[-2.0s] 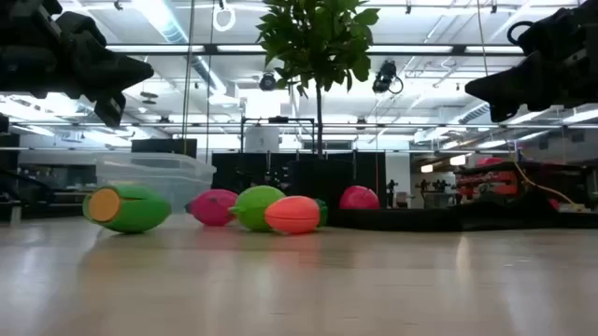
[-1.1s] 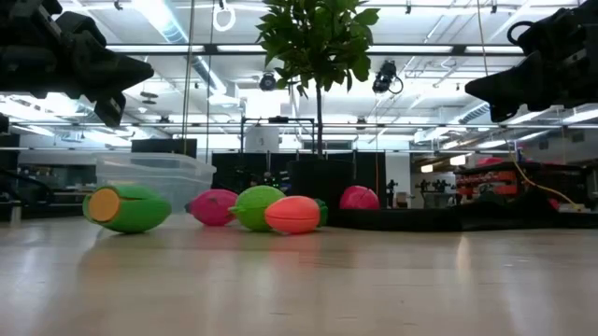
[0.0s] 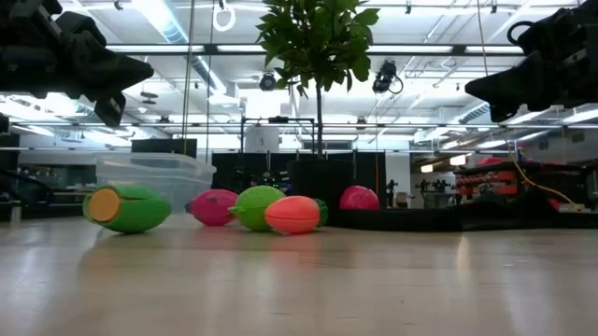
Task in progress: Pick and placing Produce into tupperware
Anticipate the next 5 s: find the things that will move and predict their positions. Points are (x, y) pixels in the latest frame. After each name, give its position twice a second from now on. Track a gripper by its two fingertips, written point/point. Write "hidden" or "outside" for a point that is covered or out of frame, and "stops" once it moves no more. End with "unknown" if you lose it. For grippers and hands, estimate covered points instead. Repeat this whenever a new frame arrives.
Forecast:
robot's left gripper: (151, 72)/(149, 69) (151, 72)/(149, 68) (152, 70)/(149, 65) (152, 66)/(149, 61) (150, 35)/(147, 32) (140, 19)/(136, 16) outside outside outside outside outside
robot's right gripper: (469, 88)/(466, 90) (469, 88)/(466, 90) (469, 88)/(466, 90) (469, 88)/(466, 90) (468, 53)/(465, 56) (473, 20)/(470, 24) (477, 4)/(474, 9) (474, 8)/(471, 12) (469, 40)/(466, 43) stops

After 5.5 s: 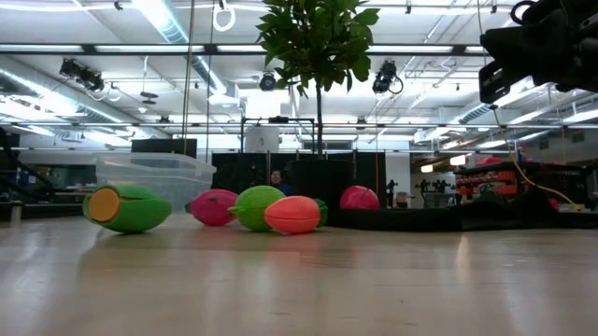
striped green toy watermelon: hidden hidden hidden hidden hidden hidden hidden hidden hidden (141, 131) (215, 50)
robot's left gripper: outside outside outside outside outside outside outside outside (26, 225)/outside (216, 164)/(192, 146) (204, 68)/(195, 58)
robot's right gripper: (485, 38)/(480, 42) (484, 41)/(479, 45) (484, 43)/(479, 47) (485, 43)/(478, 48) (485, 43)/(477, 49) (485, 44)/(477, 50) stops

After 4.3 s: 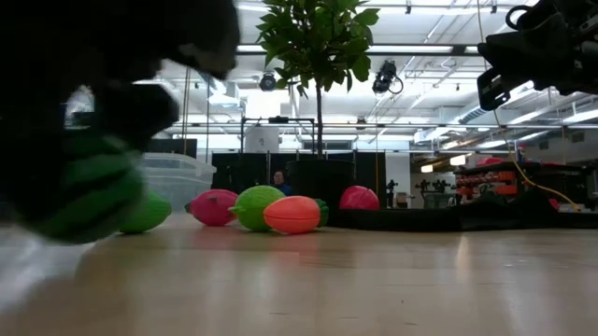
striped green toy watermelon: (79, 185) (234, 50) (187, 50) (181, 76) (174, 110) (162, 178) (160, 194) stops
robot's left gripper: (123, 212)/(60, 211) (244, 79)/(234, 54) (196, 66)/(194, 66) (190, 91)/(193, 96) (165, 122)/(168, 130) (167, 170)/(167, 180) (169, 172)/(169, 181) (172, 173)/(172, 182) (172, 173)/(173, 182) (169, 165)/(163, 174) (254, 75)/(254, 56)

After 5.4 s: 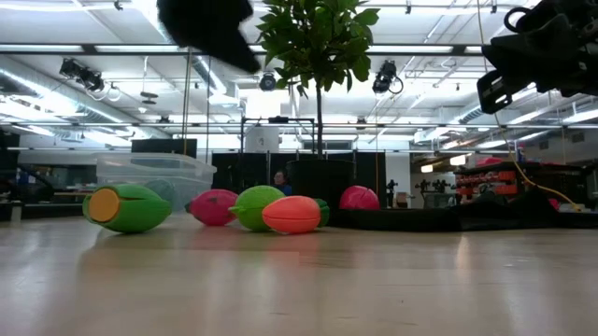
robot's left gripper: (256, 75)/(248, 24) (271, 86)/(282, 60) (210, 62)/(210, 37) (126, 9)/outside (121, 78)/(140, 66) (115, 136)/(138, 131) (132, 135)/(153, 127) (143, 157)/(159, 154) (130, 173)/(150, 172) (116, 175)/(170, 171) (96, 210)/(151, 219)
robot's right gripper: (490, 46)/(482, 53) (490, 43)/(482, 50) (476, 48)/(469, 55) (473, 59)/(467, 66) stops

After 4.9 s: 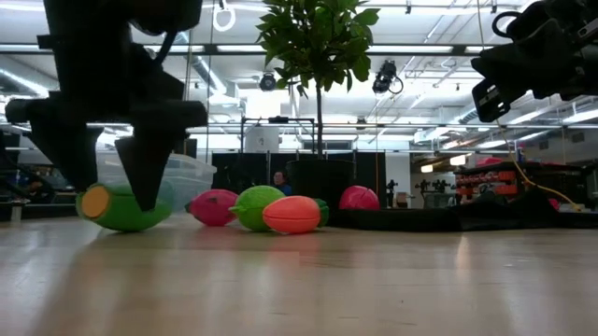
striped green toy watermelon: (157, 198) hidden hidden hidden (157, 198) (157, 198) (157, 198) (157, 198) (169, 197) (176, 197) (180, 197)
toy corn with green husk: (123, 207) (127, 207) (130, 208) (132, 205) (180, 152) (175, 82) (188, 95) (145, 127) (159, 196) (149, 202) (148, 203)
robot's left gripper: (94, 202)/(149, 210) (109, 214)/(160, 226) (118, 216)/(158, 225) (121, 216)/(157, 224) (174, 168)/(209, 166) (164, 88)/(189, 95) (181, 100)/(204, 110) (132, 129)/(153, 146) (163, 136)/(192, 148) (174, 133)/(201, 143) (228, 41)/(253, 26)
robot's right gripper: (478, 59)/(470, 66) (477, 58)/(470, 64) (477, 58)/(470, 65) (477, 58)/(470, 65) (477, 58)/(470, 65) (477, 58)/(470, 65) (480, 57)/(472, 64) (481, 58)/(473, 65) (481, 57)/(473, 64) (484, 60)/(476, 68) (460, 79)/(455, 85)

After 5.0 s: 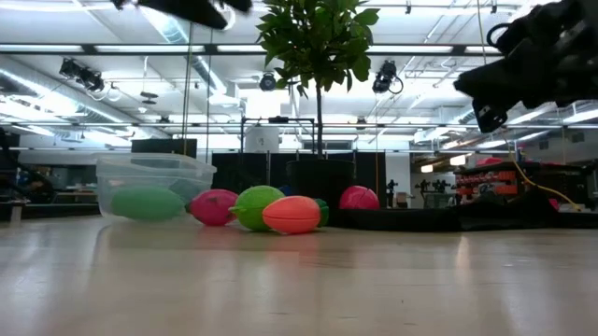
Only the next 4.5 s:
robot's left gripper: (227, 32)/(251, 16) outside outside stops
robot's right gripper: (457, 82)/(452, 88) (422, 61)/(412, 85) (375, 173)/(382, 165) (374, 188)/(381, 173) (364, 190)/(370, 175) (349, 208)/(359, 192) (345, 222)/(355, 205) (347, 223)/(355, 210) stops

